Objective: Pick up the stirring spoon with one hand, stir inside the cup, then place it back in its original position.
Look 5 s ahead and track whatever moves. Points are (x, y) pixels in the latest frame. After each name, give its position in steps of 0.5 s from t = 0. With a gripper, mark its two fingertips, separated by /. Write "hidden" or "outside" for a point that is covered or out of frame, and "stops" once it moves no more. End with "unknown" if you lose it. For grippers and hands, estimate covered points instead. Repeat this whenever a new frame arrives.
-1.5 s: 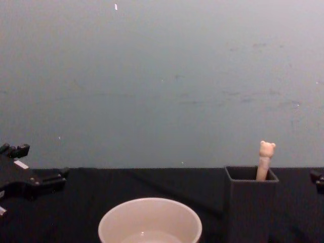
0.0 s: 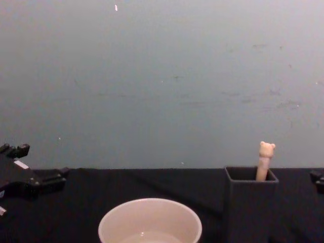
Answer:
robot's right gripper: (317, 176)/outside (322, 179)/outside (304, 174)/outside (264, 158)/(298, 139) (253, 154)/(284, 143) (250, 156)/(280, 146) (249, 158)/(279, 148) (249, 158)/(279, 148) (254, 156)/(273, 149) (262, 154)/(268, 152) (262, 154)/(268, 152)

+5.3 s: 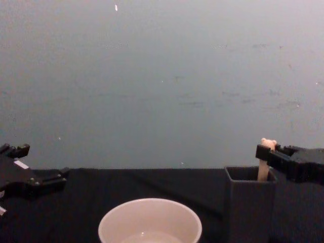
spoon with bear-shaped handle: (260, 194) (265, 165) (269, 128) (259, 100) (221, 107) (187, 143) (171, 177) (153, 203) (135, 207) (140, 196) (172, 191)
robot's right gripper: (262, 151)/(269, 149) (271, 123)/(277, 122) (281, 83)/(288, 83) (275, 52)/(282, 53) (232, 60)/(238, 61) (192, 94)/(199, 93) (172, 135)/(178, 131) (148, 157)/(155, 152) (130, 161)/(137, 156) (134, 153)/(142, 149) (168, 147)/(174, 144)

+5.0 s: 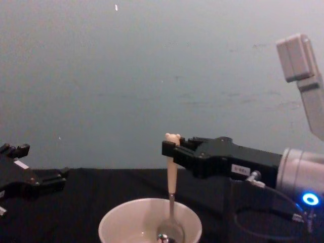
spoon with bear-shaped handle: (172, 191) (165, 211) (138, 213) (140, 194) (158, 198) (160, 207) (143, 211) (147, 196) (170, 189) (158, 192) (146, 196)
robot's right gripper: (168, 147)/(174, 144) (160, 165)/(167, 160) (133, 167)/(140, 162) (134, 151)/(141, 148) (159, 149)/(165, 145) (157, 163)/(164, 158) (132, 169)/(140, 164) (141, 150)/(148, 147) (166, 144)/(173, 141) (163, 160)/(169, 156) (133, 167)/(140, 163)

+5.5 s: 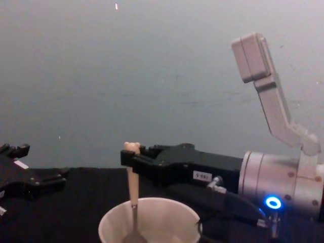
spoon with bear-shaped handle: (134, 199) (152, 199) (169, 199) (152, 198) (152, 184) (167, 164) (184, 141) (213, 111) (242, 102) (256, 117) (255, 148)
robot's right gripper: (125, 157)/(133, 153) (154, 148)/(161, 145) (165, 154)/(172, 151) (149, 152)/(156, 149) (150, 138)/(157, 135) (162, 126)/(169, 124) (187, 96)/(194, 96) (220, 63)/(227, 64) (255, 55)/(262, 57) (268, 68)/(274, 69) (261, 103)/(268, 104)

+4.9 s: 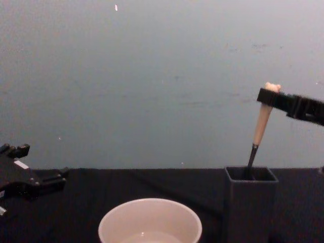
spoon with bear-shaped handle: (256, 142) (251, 171) (252, 182) (253, 188) (253, 188) (254, 189) (256, 193) (258, 197) stops
robot's right gripper: (264, 95)/(271, 96) (255, 126)/(263, 126) (255, 142)/(262, 142) (256, 144)/(264, 144) (256, 144)/(263, 144) (252, 143)/(265, 143) (245, 143)/(272, 143) (243, 142)/(275, 142) (266, 89)/(308, 83) (300, 138)/outside (302, 173)/outside

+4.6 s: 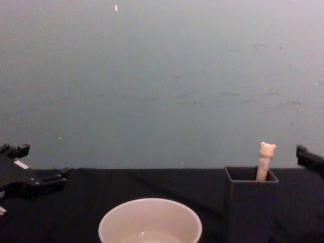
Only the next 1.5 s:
robot's right gripper: (302, 151)/outside (302, 173)/outside stops

